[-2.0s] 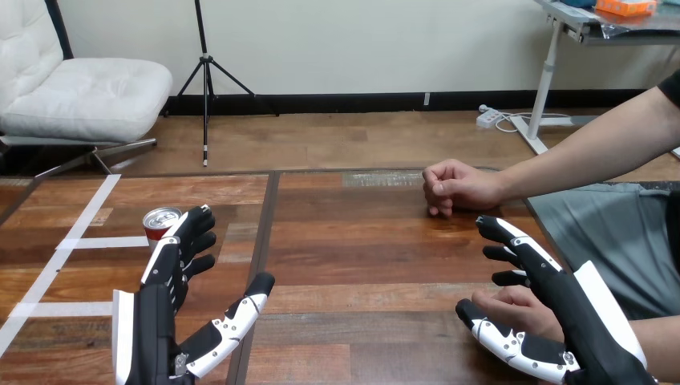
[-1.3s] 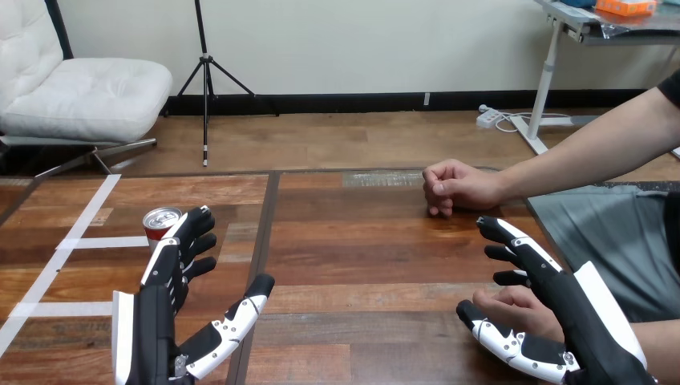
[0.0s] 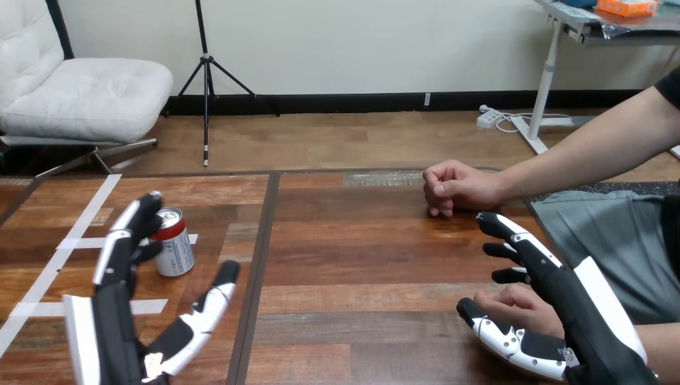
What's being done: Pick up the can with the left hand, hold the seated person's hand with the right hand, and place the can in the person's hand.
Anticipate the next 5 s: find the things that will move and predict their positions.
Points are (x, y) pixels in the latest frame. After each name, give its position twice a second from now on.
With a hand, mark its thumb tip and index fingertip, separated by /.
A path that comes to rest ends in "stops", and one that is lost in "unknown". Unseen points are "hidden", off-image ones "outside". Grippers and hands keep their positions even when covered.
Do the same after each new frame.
left robot hand: (232, 264)/(157, 196) (221, 258)/(135, 187) (210, 255)/(120, 185) (200, 248)/(108, 185) (200, 236)/(109, 177) (204, 229)/(116, 172) (206, 227)/(119, 172) (209, 223)/(122, 168) (209, 216)/(122, 162) stops

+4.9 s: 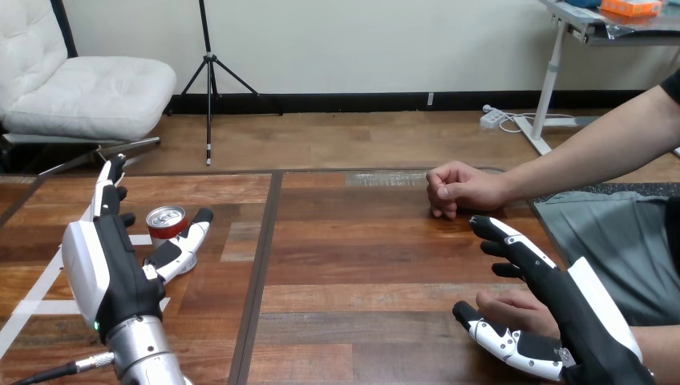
left robot hand: (206, 212)/(121, 157) (201, 218)/(117, 162) (201, 215)/(116, 160) (202, 220)/(118, 159) (201, 229)/(126, 163) (202, 232)/(135, 165) (200, 224)/(138, 157) (199, 219)/(141, 152) (202, 206)/(142, 140) (204, 198)/(143, 133) (208, 208)/(152, 144)

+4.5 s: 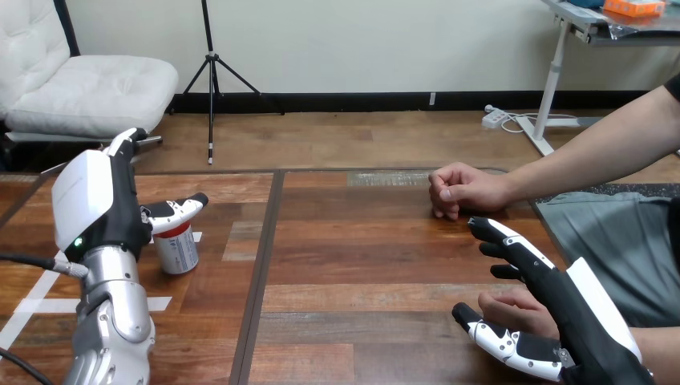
left robot hand: (204, 198)/(143, 133) (208, 208)/(152, 144) (212, 218)/(160, 154) (215, 226)/(168, 163) (219, 226)/(171, 164) (221, 225)/(171, 162) (218, 224)/(168, 161) (218, 227)/(171, 166) (219, 232)/(176, 173) (221, 237)/(181, 179) (220, 239)/(180, 181)

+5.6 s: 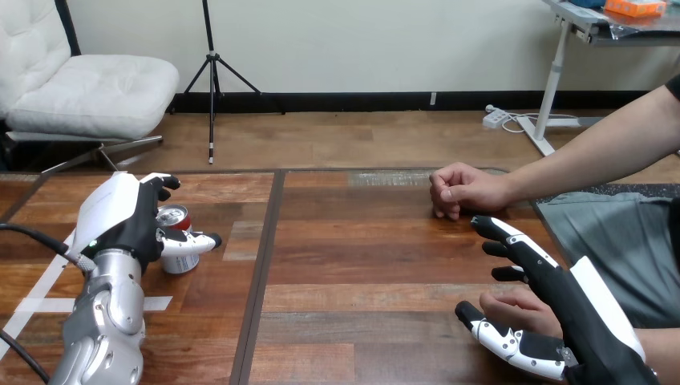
left robot hand: (219, 240)/(177, 183) (219, 245)/(175, 185) (221, 244)/(174, 183) (219, 240)/(170, 177) (215, 234)/(165, 170) (212, 230)/(160, 165) (208, 227)/(157, 165) (207, 225)/(158, 165) (209, 224)/(160, 166) (210, 228)/(162, 169) (212, 230)/(163, 173)

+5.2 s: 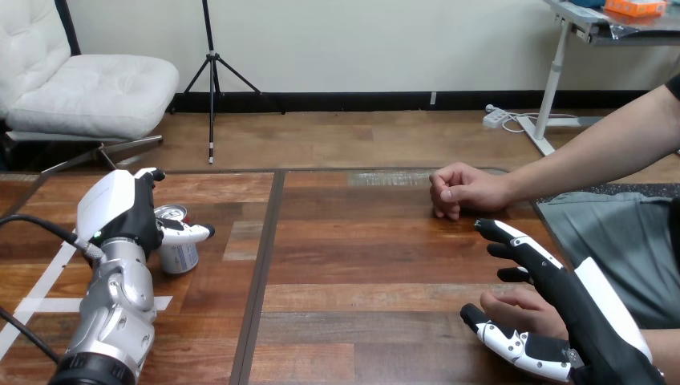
red and silver can: (172, 240) (172, 240) (172, 240) (172, 240) (172, 240) (172, 240) (172, 240) (174, 240) (178, 245) (181, 250) (183, 252)
left robot hand: (212, 231)/(164, 174) (214, 239)/(165, 190) (213, 247)/(166, 199) (213, 250)/(168, 201) (217, 251)/(172, 200) (215, 252)/(170, 201) (209, 252)/(166, 202) (207, 241)/(168, 195) (207, 240)/(169, 200) (207, 239)/(171, 205) (210, 240)/(173, 207)

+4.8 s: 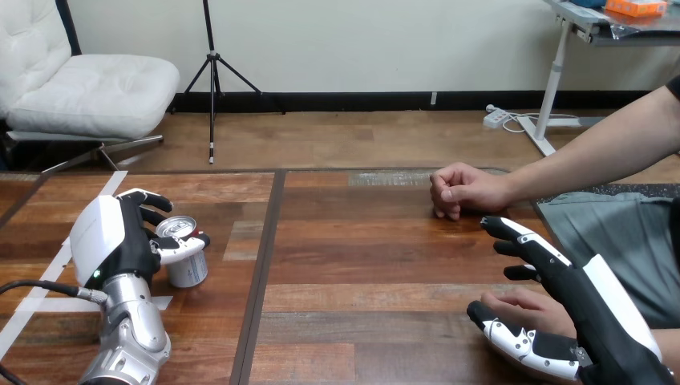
red and silver can: (182, 252) (186, 252) (190, 252) (191, 250) (195, 248) (201, 244) (208, 242) (225, 235) (250, 227) (277, 222) (301, 218)
left robot hand: (208, 239)/(172, 207) (213, 240)/(175, 208) (216, 240)/(179, 208) (218, 240)/(181, 207) (222, 237)/(184, 204) (227, 234)/(188, 202) (233, 230)/(194, 198) (249, 224)/(210, 191) (273, 219)/(235, 183) (300, 215)/(263, 176) (324, 213)/(286, 170)

